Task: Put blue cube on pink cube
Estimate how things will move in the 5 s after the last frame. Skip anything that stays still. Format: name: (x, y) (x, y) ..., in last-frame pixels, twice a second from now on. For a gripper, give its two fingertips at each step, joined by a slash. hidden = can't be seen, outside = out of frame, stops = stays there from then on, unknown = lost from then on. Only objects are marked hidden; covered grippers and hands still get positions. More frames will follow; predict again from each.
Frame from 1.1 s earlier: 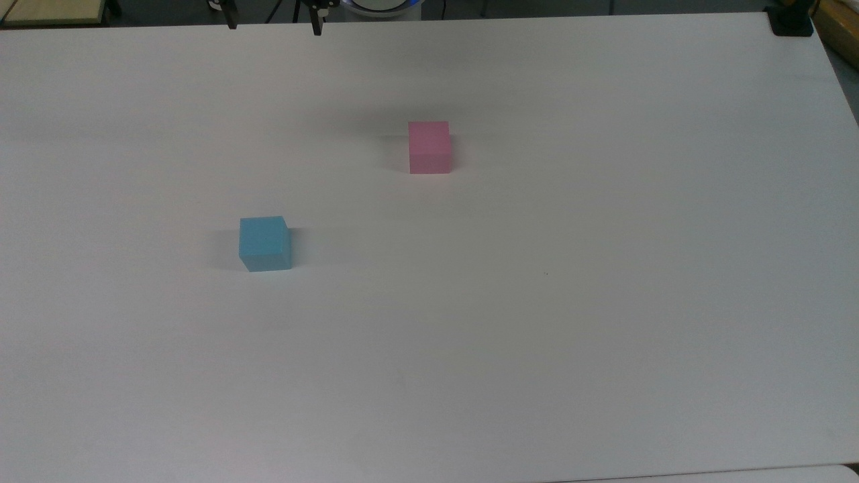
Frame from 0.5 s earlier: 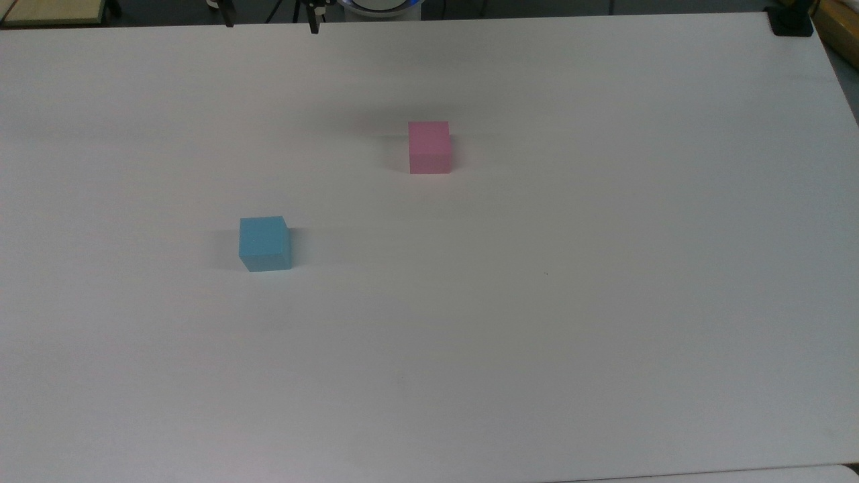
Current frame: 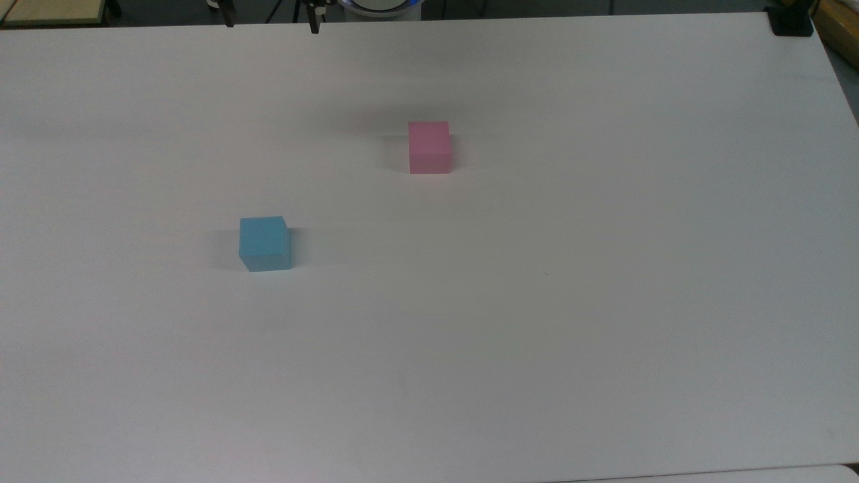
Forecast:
blue cube: (266, 243) (266, 243) (266, 243) (266, 243) (266, 243) (266, 243) (265, 243) (260, 243) (260, 243) (255, 229) (241, 177)
gripper: (235, 22)/(311, 28) (238, 23)/(314, 28) (237, 44)/(313, 51) (195, 95)/(271, 101) (195, 161)/(266, 167) (216, 208)/(281, 213) (233, 233)/(294, 237) (226, 238)/(286, 242) (245, 250)/(286, 251) (241, 245)/(279, 246) (216, 170)/(262, 171)

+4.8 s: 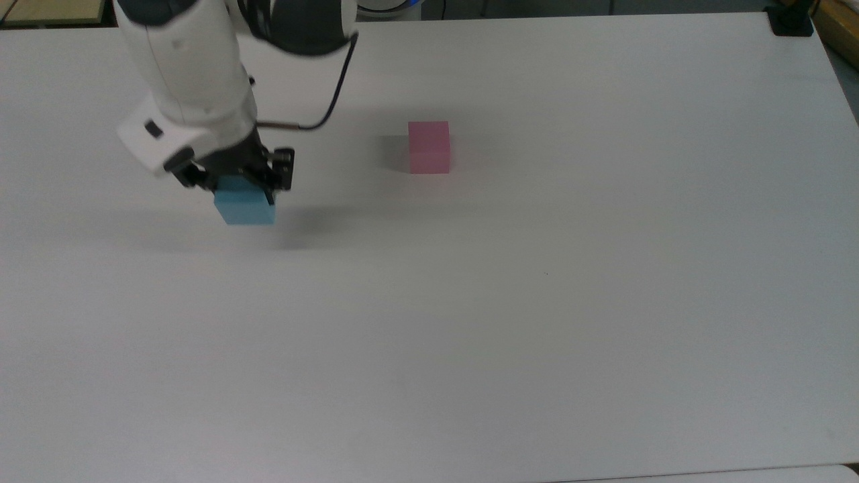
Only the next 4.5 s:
blue cube: (244, 195) (241, 145) (359, 134) (424, 75) (451, 27) (442, 77) (433, 116) (429, 126) stops
gripper: (226, 199)/(269, 200) (215, 147)/(263, 149) (333, 139)/(382, 138) (402, 73)/(449, 69) (424, 30)/(468, 27) (420, 84)/(460, 85) (414, 122)/(451, 123) (411, 132)/(447, 134) (400, 128)/(453, 132) (391, 102)/(451, 108)

